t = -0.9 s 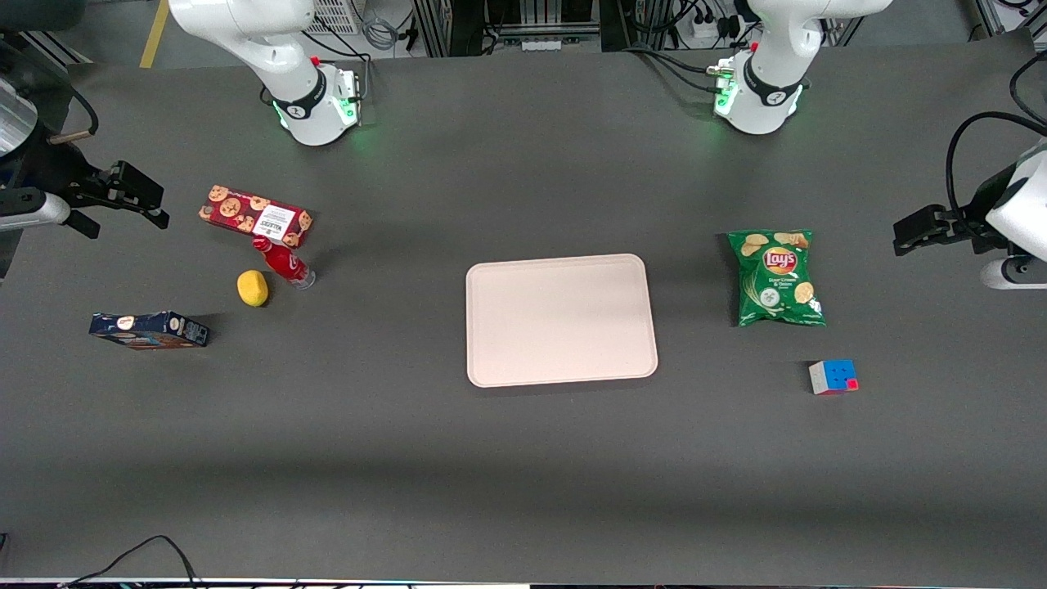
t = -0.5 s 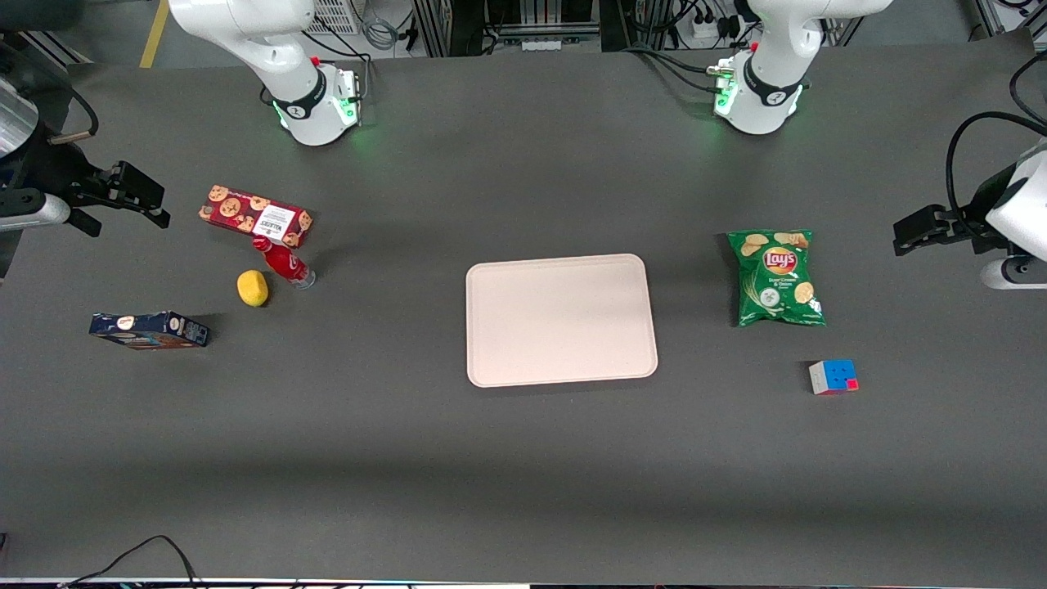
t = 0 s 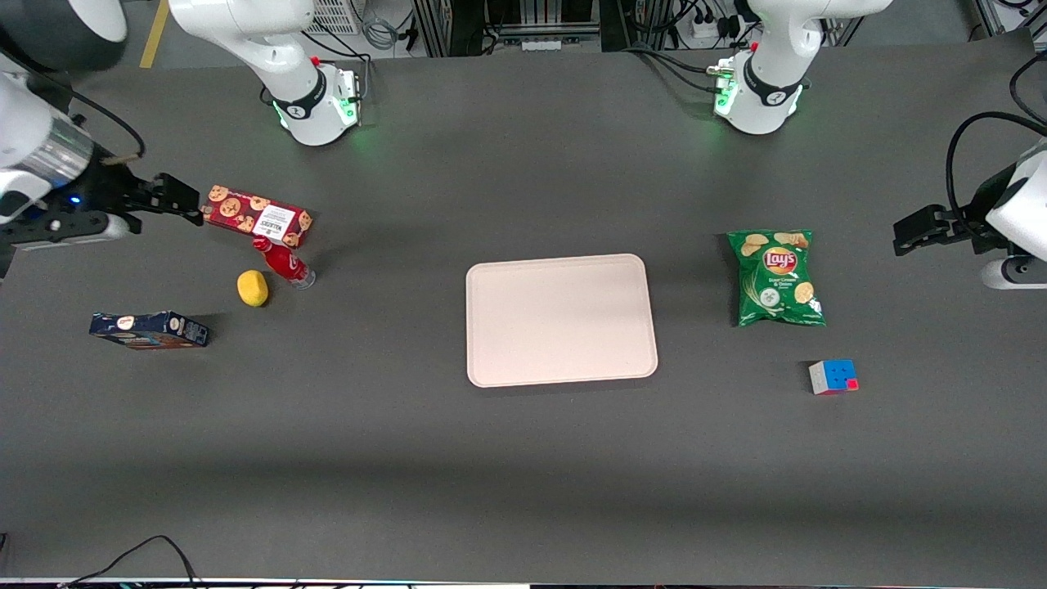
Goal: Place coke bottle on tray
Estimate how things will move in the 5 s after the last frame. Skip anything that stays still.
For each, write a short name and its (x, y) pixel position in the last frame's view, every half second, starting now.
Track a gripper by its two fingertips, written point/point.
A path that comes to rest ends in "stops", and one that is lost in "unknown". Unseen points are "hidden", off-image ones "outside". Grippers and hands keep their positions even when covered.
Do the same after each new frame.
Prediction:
red coke bottle: (285, 263) (285, 263) (285, 263) (285, 263) (285, 263) (278, 260) (260, 250) (254, 238) (331, 253) (446, 280) (484, 299)
gripper: (142, 228)/(199, 221) (208, 233)/(256, 227) (233, 242)/(278, 235) (245, 251)/(288, 244) (257, 253)/(284, 248) (260, 254)/(276, 251) (223, 233)/(241, 230) (192, 210)/(215, 205) (335, 224)/(357, 220) (433, 259)/(453, 258) (471, 282)/(490, 282)

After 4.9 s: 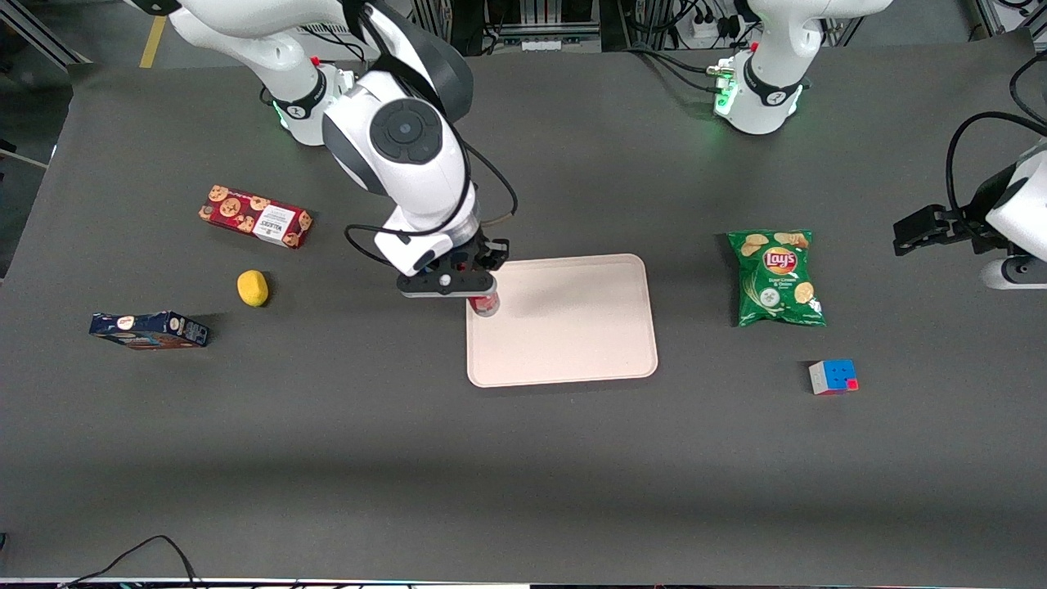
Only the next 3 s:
red coke bottle: (481, 294) (496, 314) stops
gripper: (464, 277)/(484, 276) (488, 300)/(505, 300) (485, 305)/(502, 306) (479, 310)/(509, 310) (436, 321)/(490, 325) (243, 320)/(306, 313) (122, 266)/(180, 259)

